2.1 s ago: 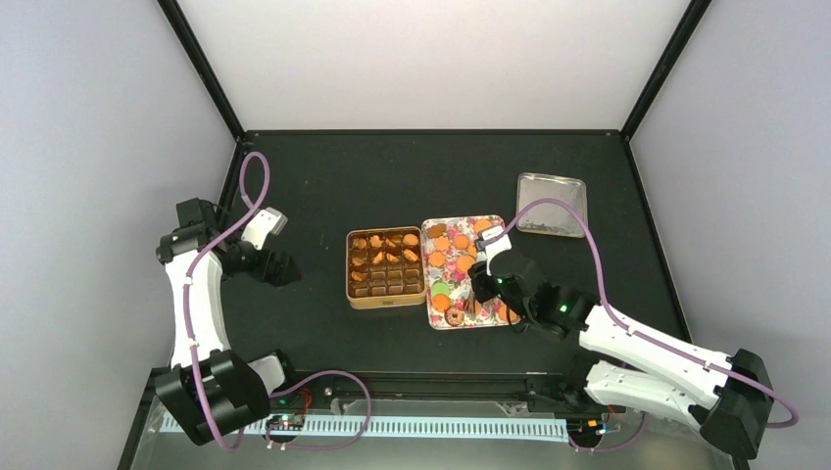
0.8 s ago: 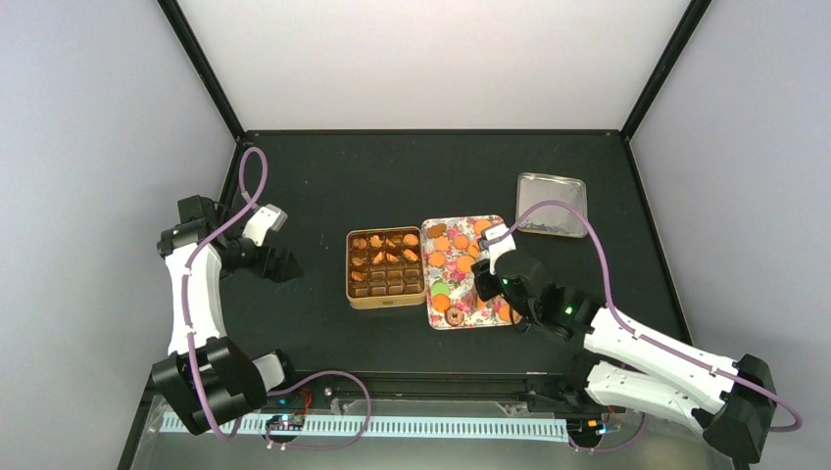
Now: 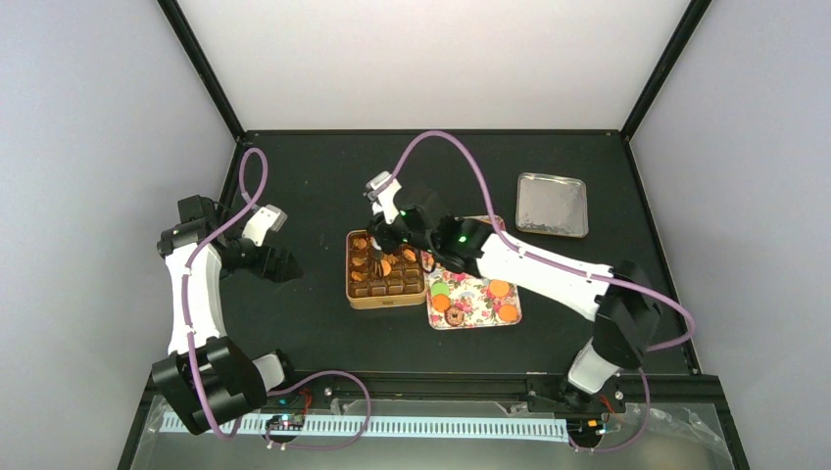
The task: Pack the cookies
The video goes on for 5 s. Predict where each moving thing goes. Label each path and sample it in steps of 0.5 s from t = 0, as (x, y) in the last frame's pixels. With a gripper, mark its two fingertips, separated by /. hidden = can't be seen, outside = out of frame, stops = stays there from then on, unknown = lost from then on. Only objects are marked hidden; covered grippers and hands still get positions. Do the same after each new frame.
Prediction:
white-handled metal tongs: (378, 244) (374, 246) (376, 249) (422, 259) (455, 267) (445, 269) (451, 272) (455, 265) stops
round orange cookie: (440, 302) (440, 302) (440, 302) (440, 302) (440, 302) (441, 302) (447, 298) (453, 289) (453, 287) (456, 288) (460, 287)
right gripper: (369, 230)/(380, 234) (365, 232)/(377, 236) (368, 235)/(380, 239) (415, 245)/(427, 249) (448, 253)/(461, 258) (436, 255)/(449, 259) (441, 261)/(454, 265) (447, 254)/(459, 258) stops

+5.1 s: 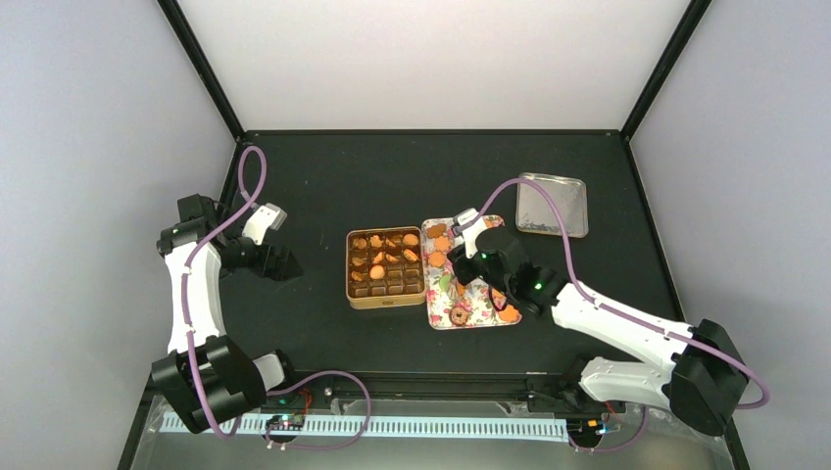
white-handled metal tongs: (458, 265) (441, 243) (411, 240) (393, 245) (391, 245) (385, 244) (382, 243) (384, 242) (386, 242) (442, 244) (443, 250)
round orange cookie: (461, 287) (437, 267) (411, 264) (398, 269) (396, 270) stops
right gripper: (449, 254)/(461, 257) (435, 231)/(446, 236) (404, 227)/(417, 232) (385, 231)/(398, 235) (383, 231)/(396, 235) (377, 229)/(391, 233) (374, 228)/(388, 232) (376, 227)/(390, 231) (379, 226)/(392, 230) (435, 228)/(449, 233) (436, 236)/(451, 241)

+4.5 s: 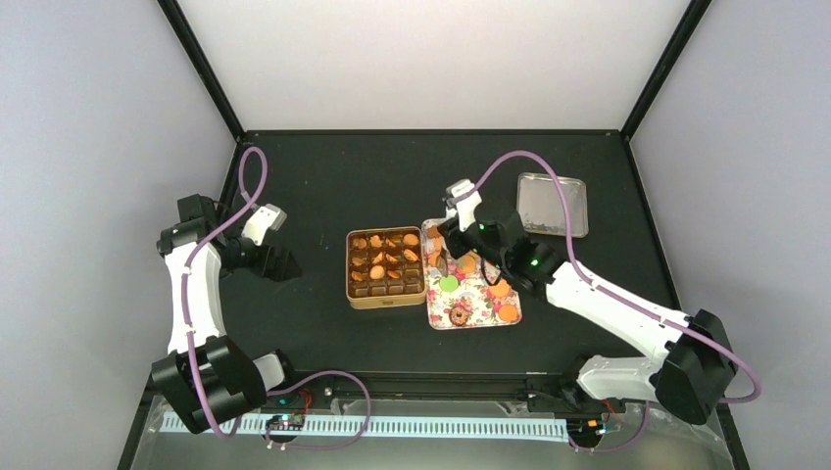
white-handled metal tongs: (445, 244) (443, 251) (453, 257) (456, 259) (438, 240) (421, 236) (413, 246) (423, 241) (440, 229) (487, 259) (493, 260)
round green cookie: (448, 283) (448, 283) (453, 283) (456, 283) (437, 264) (421, 259) (414, 268) stops
left gripper: (301, 271)/(296, 277) (301, 273)/(296, 278) (300, 271)/(295, 276) (300, 270)/(295, 275) (300, 270)/(295, 275) (300, 270)/(295, 275) (300, 270)/(295, 275) (300, 270)/(295, 275) (304, 271)/(299, 276) (314, 277)/(308, 284) (317, 280)/(311, 287)
right gripper: (439, 229)/(453, 234) (436, 236)/(451, 241) (444, 246)/(457, 251) (447, 250)/(459, 254) (428, 231)/(440, 235) (412, 225)/(423, 229) (404, 230)/(417, 234) (417, 218)/(431, 225) (433, 219)/(448, 225) (494, 249)/(508, 261) (500, 252)/(513, 265)

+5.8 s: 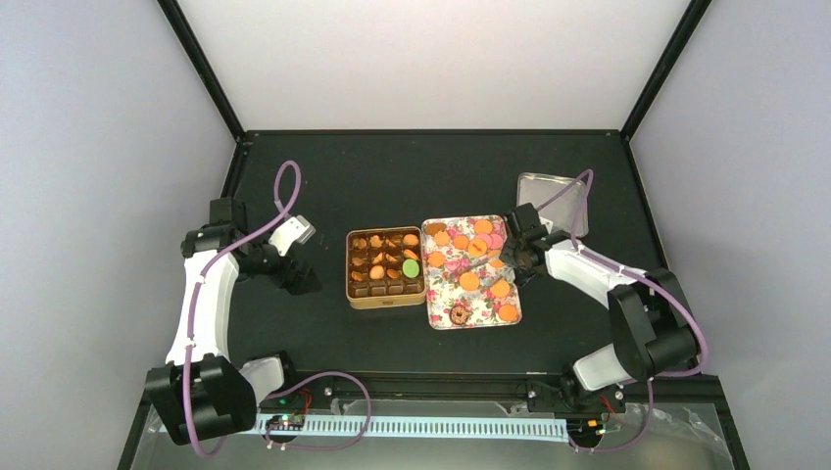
white-handled metal tongs: (499, 258) (489, 244) (479, 230) (421, 218) (387, 217) (377, 219) (376, 224) (379, 232) (382, 236) (387, 242) (400, 243)
round orange cookie: (469, 280) (467, 289) (466, 297) stops
left gripper: (321, 284)/(316, 291) (332, 281)/(324, 288) (343, 278)/(332, 286) (368, 248)/(371, 279) (379, 263)/(376, 278) (377, 271)/(375, 277) (375, 271)/(372, 277) (373, 274)/(370, 281) (372, 277)/(368, 284) (370, 276)/(365, 285) (363, 272)/(358, 284)
right gripper: (505, 254)/(514, 266) (500, 237)/(503, 249) (495, 220)/(492, 231) (434, 199)/(434, 210) (399, 194)/(400, 203) (410, 190)/(398, 217) (410, 195)/(392, 240) (396, 208)/(379, 246) (396, 214)/(376, 244) (397, 222)/(379, 244) (405, 229)/(393, 244)

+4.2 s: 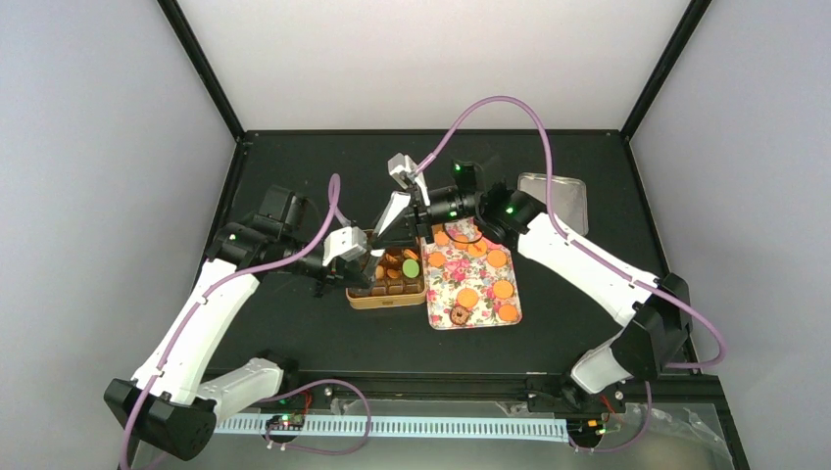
white-handled metal tongs: (383, 238) (390, 245) (409, 240) (407, 246) (402, 254) (399, 253) (399, 251) (400, 250) (405, 247) stops
left gripper: (371, 278)/(367, 284) (369, 275)/(364, 286) (357, 270)/(353, 283) (324, 266)/(317, 271) (313, 264)/(308, 269) stops
right gripper: (395, 216)/(375, 243) (399, 227)/(383, 245) (410, 231)/(401, 243) (398, 242)/(407, 248) (395, 248)/(406, 253) (391, 246)/(401, 252) (392, 245)/(402, 250) (393, 243)/(404, 248) (398, 240)/(409, 246) (402, 235)/(413, 240) (395, 234)/(406, 239)

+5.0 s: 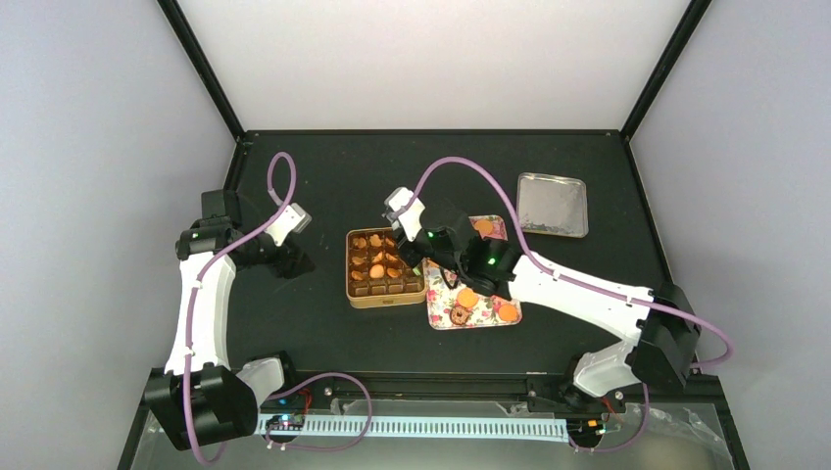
white-handled metal tongs: (403, 243) (399, 244) (396, 245) (424, 224) (437, 227) (434, 231) (439, 235) (440, 234) (402, 233) (362, 254) (349, 260)
round orange cookie: (436, 258) hidden hidden (436, 258) (436, 258) (438, 258) (441, 256) (443, 255) (405, 252) (371, 276) (360, 286)
right gripper: (395, 234)/(405, 239) (391, 236)/(401, 241) (388, 239)/(399, 244) (417, 219)/(429, 222) (432, 217)/(444, 221) (427, 222)/(439, 226) (431, 226)/(443, 230) (434, 225)/(444, 229) (396, 228)/(406, 232) (353, 251)/(364, 253) (340, 255)/(352, 258)

